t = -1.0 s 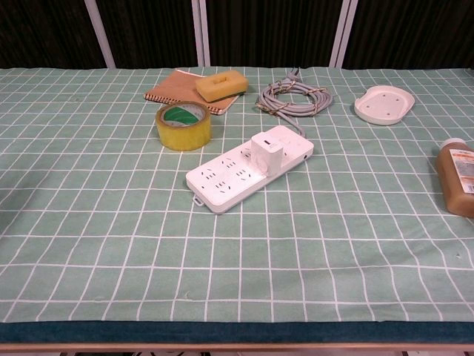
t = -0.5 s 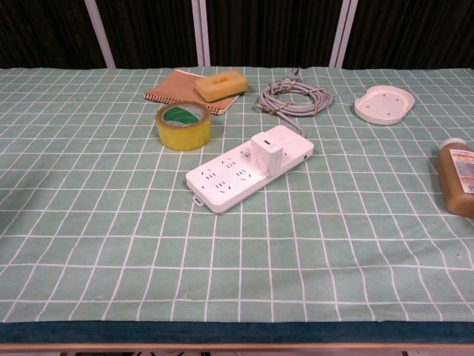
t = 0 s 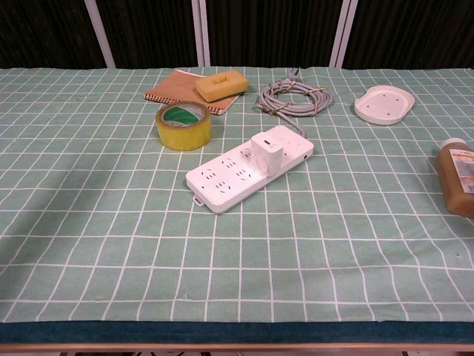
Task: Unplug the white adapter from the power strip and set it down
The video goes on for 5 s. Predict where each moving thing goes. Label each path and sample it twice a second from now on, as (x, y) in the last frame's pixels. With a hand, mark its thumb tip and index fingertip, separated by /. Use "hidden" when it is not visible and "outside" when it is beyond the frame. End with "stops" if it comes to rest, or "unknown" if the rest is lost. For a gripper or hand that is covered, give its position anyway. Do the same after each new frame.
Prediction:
left robot hand: outside (77, 151)/(120, 88) (163, 186)/(203, 137) (189, 207)/(226, 167) (194, 215)/(230, 181) (198, 217)/(233, 184) (201, 219)/(235, 186) stops
right robot hand: outside outside (454, 119)/(407, 9) (400, 120)/(345, 19) (346, 136)/(288, 52) (315, 158)/(260, 96) (303, 176)/(258, 127) (294, 180)/(254, 137) (285, 181)/(253, 146) (278, 178)/(253, 150) (276, 175)/(255, 152)

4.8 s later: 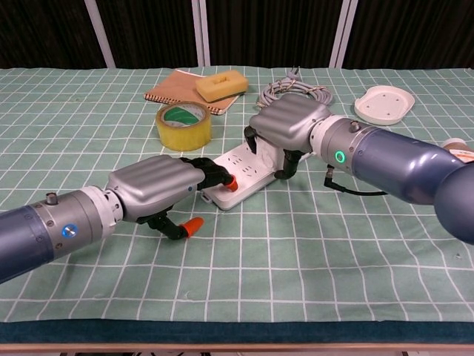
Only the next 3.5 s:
white adapter: (270, 151) (270, 151) (272, 148) (272, 145) (267, 123) (292, 89) (344, 89) (351, 123)
left robot hand: (202, 220)/(236, 189) (203, 221)/(237, 190) (204, 223)/(238, 192) (205, 224)/(239, 193) (204, 222)/(238, 191) (193, 172)/(222, 128) (128, 113)/(149, 46) outside
right robot hand: (276, 175)/(255, 152) (276, 174)/(255, 152) (277, 171)/(256, 148) (279, 168)/(257, 144) (274, 148)/(251, 121) (297, 116)/(273, 84) (350, 114)/(321, 71) (397, 121)/(364, 58)

